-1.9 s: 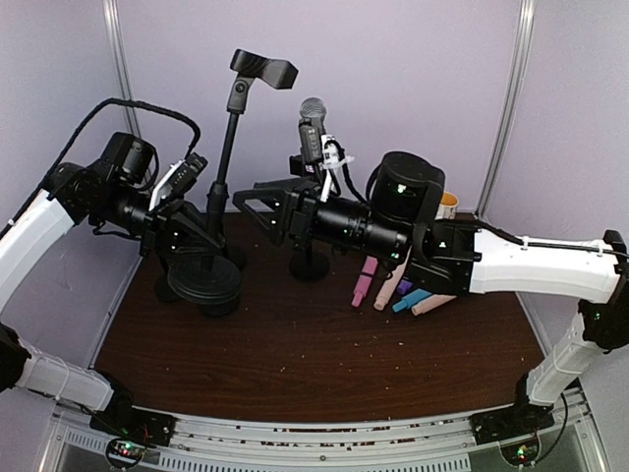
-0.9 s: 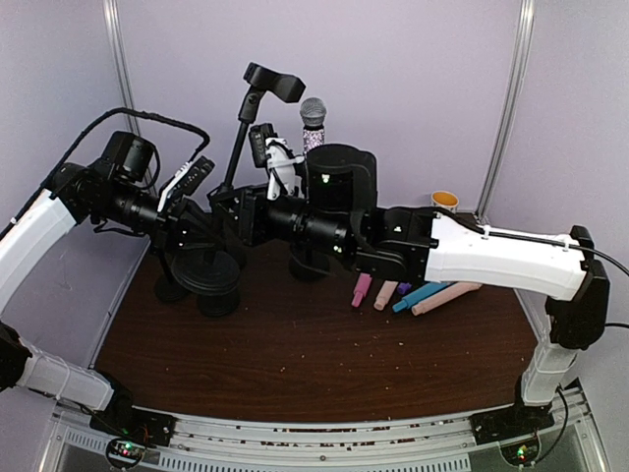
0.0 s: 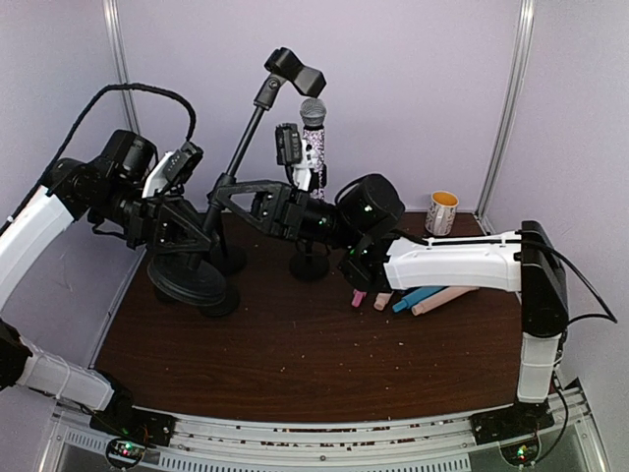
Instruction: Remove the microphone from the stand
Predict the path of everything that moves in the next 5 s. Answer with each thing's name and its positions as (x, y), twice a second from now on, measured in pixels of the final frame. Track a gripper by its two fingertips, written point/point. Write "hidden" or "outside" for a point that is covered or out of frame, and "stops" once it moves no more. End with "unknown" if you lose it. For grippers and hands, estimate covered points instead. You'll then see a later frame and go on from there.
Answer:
black microphone stand with clip: (224, 189) (227, 188) (229, 187) (225, 184) (219, 177) (219, 171) (226, 176) (225, 180) (225, 176) stops
left gripper: (209, 247)/(212, 239) (216, 244)/(219, 237) (220, 240)/(222, 233) (217, 239)/(219, 231) (210, 233)/(213, 226) (212, 221)/(214, 214) (218, 220)/(220, 214) (218, 225)/(220, 219) (219, 222)/(221, 216) stops
right gripper: (214, 195)/(220, 188) (259, 146)/(266, 144) (224, 190)/(230, 184) (213, 193)/(218, 185) (242, 171)/(248, 152) (336, 126)/(343, 73) (396, 97)/(396, 27) (396, 112)/(378, 54) (341, 145)/(332, 114) (257, 189)/(264, 184) (214, 191)/(222, 183)

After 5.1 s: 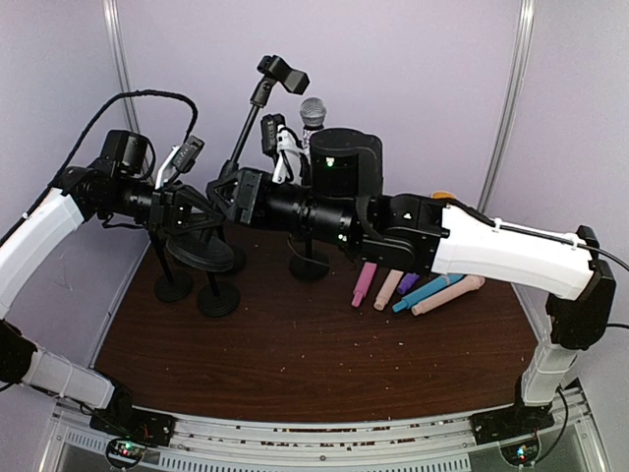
black microphone stand with clip: (227, 175) (225, 173) (215, 171) (198, 163) (199, 162) (210, 167) (208, 168) (207, 169) (211, 185) (250, 251) (257, 257)
left gripper: (221, 220)/(223, 214) (218, 219)/(220, 213) (213, 219)/(215, 213) (198, 219)/(200, 213) (198, 221)/(200, 214) (206, 223)/(208, 216) (204, 223)/(207, 216) (203, 224)/(206, 217) (201, 225)/(205, 218) (196, 215)/(204, 201) (189, 223)/(191, 203)
right gripper: (208, 191)/(216, 183) (211, 179)/(219, 172) (206, 177)/(212, 171) (197, 169)/(203, 164) (197, 167)/(203, 163) (200, 169)/(206, 164) (195, 167)/(202, 161) (191, 164)/(197, 159) (196, 179)/(202, 173) (240, 257)/(248, 248) (251, 270)/(261, 262)

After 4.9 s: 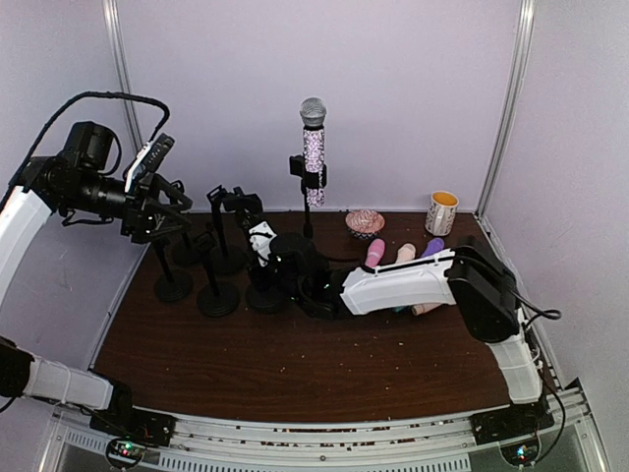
black microphone stand with clip: (257, 256) (261, 263) (260, 278) stops
black microphone stand with ring holder: (309, 220) (309, 220) (309, 220) (309, 220) (309, 220) (308, 220) (308, 220) (312, 224) (318, 246) (316, 274) (316, 281)
glittery microphone with silver head: (313, 151) (313, 151) (313, 151) (313, 151) (313, 151) (313, 151) (313, 151) (320, 157) (340, 173) (334, 194) (332, 206)
left gripper: (189, 223)/(192, 204) (189, 220)/(189, 199) (183, 214)/(214, 208) (200, 221)/(225, 206) (218, 228)/(237, 204) (212, 231)/(226, 202) (213, 224)/(217, 201) (212, 227)/(211, 199) (220, 230)/(220, 205) (230, 233)/(234, 207) (244, 238)/(255, 207)
right gripper: (251, 269)/(260, 262) (254, 276)/(265, 268) (263, 293)/(278, 275) (285, 239)/(296, 226) (306, 185)/(314, 176) (301, 190)/(310, 184) (300, 184)/(309, 179) (306, 189)/(315, 183) (322, 206)/(329, 200) (320, 234)/(331, 223) (322, 245)/(347, 214)

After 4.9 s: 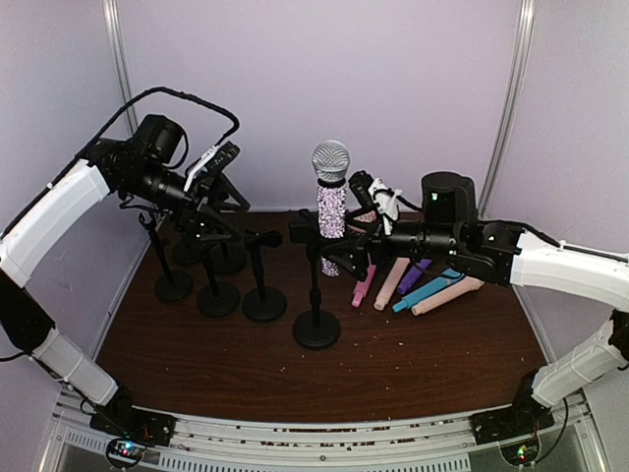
black microphone stand with ring holder: (316, 281) (317, 281) (317, 281) (317, 281) (316, 281) (326, 283) (331, 287) (330, 288) (328, 287) (336, 282) (351, 276)
glittery microphone with silver head: (331, 206) (336, 206) (336, 205) (336, 205) (336, 205) (341, 201) (346, 204) (356, 195) (368, 179) (406, 172) (451, 173)
left gripper: (240, 238)/(249, 207) (277, 239)/(297, 202) (297, 239)/(318, 204) (306, 236)/(320, 213) (309, 235)/(320, 218) (315, 236)/(326, 215) (311, 241)/(330, 217) (311, 242)/(330, 221) (316, 240)/(329, 224) (315, 240)/(325, 219) (310, 241)/(320, 209)
right gripper: (320, 250)/(346, 218) (332, 208)/(355, 181) (325, 206)/(350, 181) (323, 207)/(348, 188) (322, 207)/(345, 190) (327, 203)/(350, 185) (333, 207)/(355, 188) (344, 198)/(366, 181) (357, 180)/(380, 166) (399, 169)/(417, 159) (449, 163)/(462, 160)

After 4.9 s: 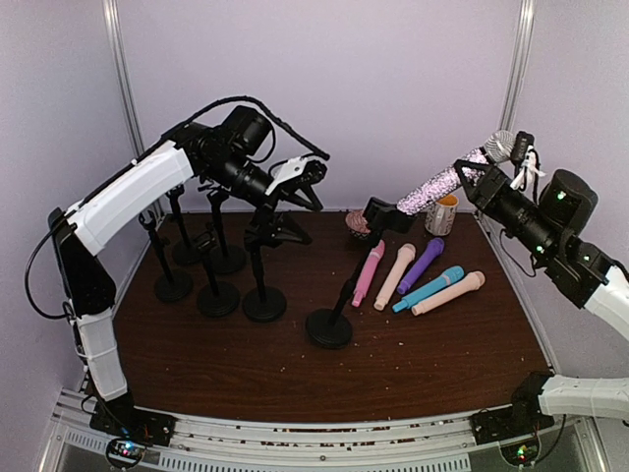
black microphone stand with ring holder: (353, 275) (338, 284) (336, 287) (336, 284) (336, 284) (336, 284) (336, 284) (336, 284) (336, 284) (335, 283) (333, 275)
glittery microphone with silver head: (457, 174) (404, 162) (402, 156) (450, 161) (460, 300) (455, 310) (451, 310) stops
left gripper: (310, 241)/(320, 208) (311, 245)/(318, 211) (312, 245)/(316, 213) (308, 243)/(311, 208) (284, 227)/(284, 191) (277, 224)/(276, 189) (274, 223)/(272, 188) (270, 219)/(266, 186) (259, 208)/(252, 180) (255, 208)/(248, 181) (251, 210)/(246, 183)
right gripper: (456, 164)/(469, 161) (398, 152)/(414, 148) (394, 146)/(411, 142) (446, 147)/(461, 144) (460, 289)/(470, 280) (454, 302)/(463, 291) (450, 303)/(459, 291) (438, 290)/(424, 271) (402, 285)/(391, 261) (325, 310)/(341, 301) (323, 302)/(337, 294)

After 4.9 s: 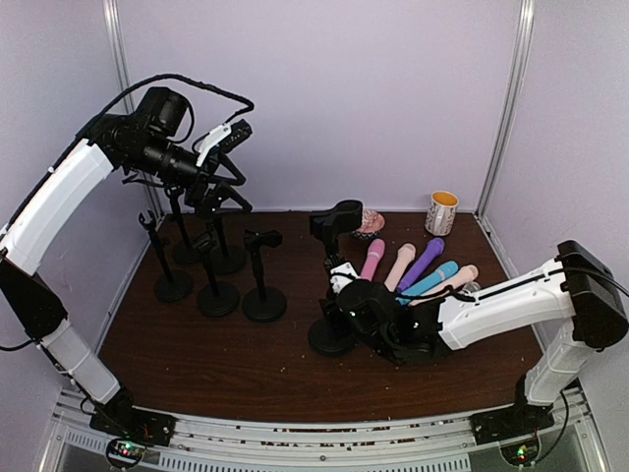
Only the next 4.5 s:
black microphone stand with ring holder: (333, 279) (333, 243) (332, 207) (315, 201) (305, 198) (302, 196) (299, 193) (297, 188) (297, 182) (297, 176)
left gripper: (251, 208)/(245, 181) (255, 221)/(255, 196) (260, 233)/(266, 211) (276, 235)/(283, 219) (288, 239)/(295, 229) (288, 243)/(294, 233) (285, 243)/(290, 234) (280, 237)/(284, 229) (282, 229)/(285, 220) (283, 221)/(286, 212)
right gripper: (323, 307)/(338, 298) (319, 269)/(332, 262) (315, 232)/(325, 226) (299, 223)/(310, 217) (291, 219)/(301, 213) (290, 218)/(300, 212) (290, 213)/(298, 208) (289, 204)/(297, 199) (285, 195)/(293, 190) (280, 186)/(290, 181)

